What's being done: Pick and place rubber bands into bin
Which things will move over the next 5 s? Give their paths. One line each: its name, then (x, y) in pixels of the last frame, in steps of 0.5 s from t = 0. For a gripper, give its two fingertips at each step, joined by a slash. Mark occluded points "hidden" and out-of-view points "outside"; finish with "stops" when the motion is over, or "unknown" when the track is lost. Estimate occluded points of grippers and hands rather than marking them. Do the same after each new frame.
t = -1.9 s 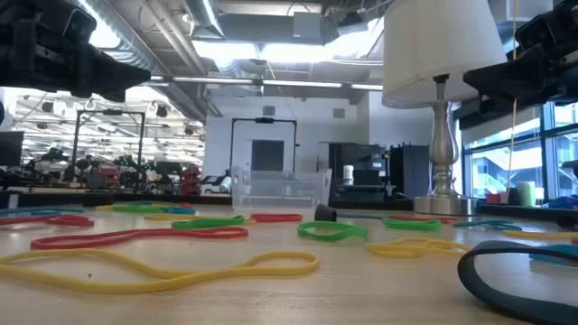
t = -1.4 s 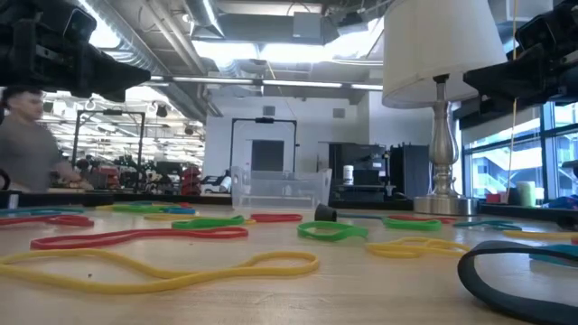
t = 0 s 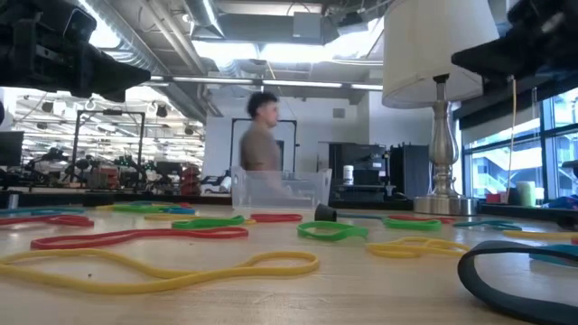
black rubber band: hidden hidden hidden hidden hidden (527, 194) (391, 93) (270, 86) (273, 152) (273, 200) (273, 202)
robot's right gripper: (451, 59)/(451, 60) (502, 123)/(503, 123) (567, 170)/(568, 170) outside/(569, 202) outside (554, 197)/(554, 197) (382, 75)/(382, 75) (262, 101)/(262, 101) (276, 180)/(279, 180) (272, 174)/(283, 176) (283, 104)/(284, 104)

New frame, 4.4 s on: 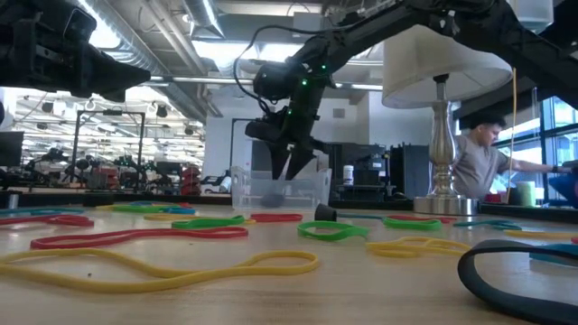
red rubber band: (182, 205) (182, 205) (182, 205) (182, 205) (182, 205) (182, 205) (182, 205) (182, 205) (181, 204) (206, 148) (264, 103)
robot's left gripper: (149, 77)/(149, 77) (149, 77)/(149, 77) (149, 77)/(149, 77) (173, 73)/(173, 73) (243, 83)/(244, 83) (231, 133)/(232, 132) (188, 174)/(205, 173) (177, 205)/(193, 206) (178, 208)/(179, 208) (210, 140)/(210, 140) (281, 81)/(281, 81)
robot's right gripper: (273, 179)/(285, 181) (277, 116)/(281, 117) (330, 90)/(331, 91) (403, 94)/(404, 95) (443, 116)/(443, 116) (441, 114)/(441, 115) (427, 100)/(427, 100) stops

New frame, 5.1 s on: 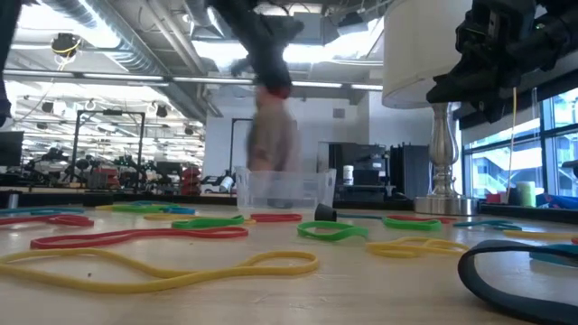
red rubber band: (276, 95) (280, 140) (285, 185) (281, 201) stops
blue rubber band: (363, 217) (363, 217) (363, 217) (363, 217) (363, 217) (363, 217) (363, 217) (363, 217) (363, 217) (364, 208) (360, 186)
robot's left gripper: (293, 89)/(293, 89) (298, 169)/(298, 169) (290, 188)/(294, 188) (285, 164)/(296, 162) (264, 124)/(274, 122) (294, 105)/(294, 105) (239, 63)/(239, 63) (183, 42)/(183, 42) (152, 30)/(152, 30) (146, 35)/(146, 34) (151, 40)/(151, 40)
robot's right gripper: (426, 97)/(427, 99) (427, 97)/(427, 99) (427, 97)/(427, 99) (427, 97)/(427, 99) (427, 98)/(427, 100) (422, 92)/(422, 93) (382, 100)/(382, 100) (383, 181)/(391, 182) (390, 226)/(405, 224) (388, 220)/(389, 220) (360, 143)/(360, 143)

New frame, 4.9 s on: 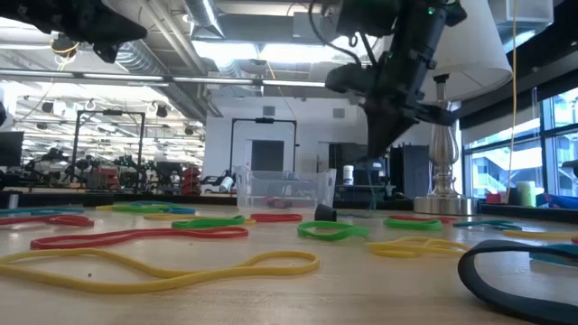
blue rubber band: (365, 190) (340, 168) (341, 218) (341, 218) (341, 218) (341, 218) (347, 189) (303, 107) (303, 173) (304, 193) (303, 198)
robot's left gripper: (148, 36)/(148, 36) (154, 53)/(154, 53) (153, 58)/(153, 58) (153, 58)/(153, 58) (152, 62)/(152, 62) (152, 62)/(152, 62) (147, 59)/(147, 59) (147, 60)/(147, 60) (148, 64)/(148, 63) (149, 65)/(149, 65) (158, 74)/(158, 74)
robot's right gripper: (369, 157)/(369, 157) (327, 73)/(327, 73) (309, 84)/(310, 84) (333, 118)/(338, 120) (320, 173)/(331, 179) (333, 234)/(338, 233) (319, 156)/(319, 156) (288, 85)/(288, 85) (294, 160)/(294, 160) (304, 171)/(311, 172) (299, 124)/(304, 126)

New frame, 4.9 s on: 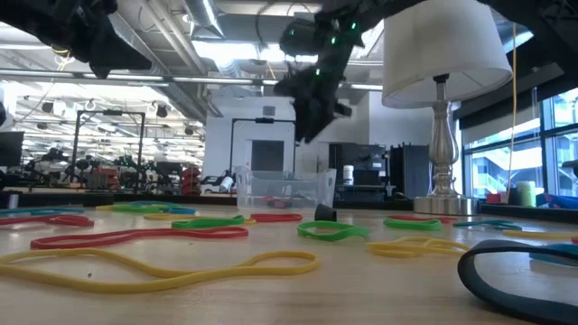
blue rubber band: (154, 204) (154, 204) (154, 204) (154, 204) (154, 204) (178, 182) (242, 149) (277, 165) (267, 190) (268, 199) (268, 199)
robot's left gripper: (153, 70)/(153, 69) (181, 77)/(181, 77) (212, 92)/(212, 92) (178, 169)/(185, 169) (159, 207)/(164, 208) (161, 204)/(161, 204) (269, 116)/(269, 116) (273, 173)/(273, 173) (254, 177)/(259, 178) (250, 146)/(257, 146) (273, 81)/(276, 80)
robot's right gripper: (296, 139)/(304, 141) (350, 89)/(351, 90) (434, 141)/(434, 141) (440, 136)/(440, 137) (442, 138)/(442, 139) (441, 137)/(440, 138) (438, 134)/(437, 135) (438, 134)/(437, 135) (438, 134)/(437, 135) (433, 131)/(432, 132) (416, 118)/(416, 118)

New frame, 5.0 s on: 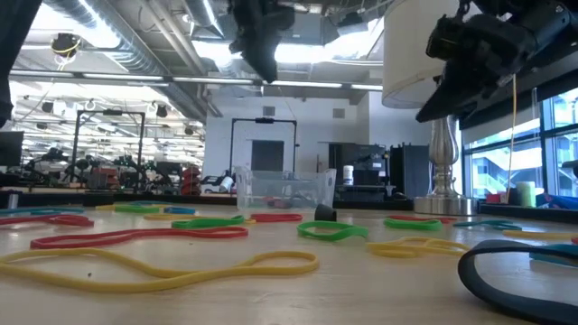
red rubber band: (423, 218) (423, 218) (423, 218) (423, 218) (423, 218) (400, 200) (322, 125) (300, 138) (296, 177) (293, 200) (293, 200)
robot's left gripper: (273, 81)/(276, 80) (257, 99)/(257, 99) (194, 89)/(194, 89) (164, 84)/(164, 84) (165, 84)/(165, 84) (165, 85)/(165, 85) (166, 85)/(166, 85) (163, 88)/(163, 88) (160, 92)/(160, 91) (162, 92)/(162, 92) (166, 118)/(166, 113)
robot's right gripper: (416, 118)/(416, 118) (386, 92)/(386, 92) (408, 134)/(410, 135) (438, 197)/(457, 193) (418, 233)/(445, 231) (413, 210)/(415, 210) (323, 103)/(323, 103) (310, 159)/(310, 159) (308, 170)/(316, 170) (300, 123)/(301, 124) (358, 98)/(358, 98)

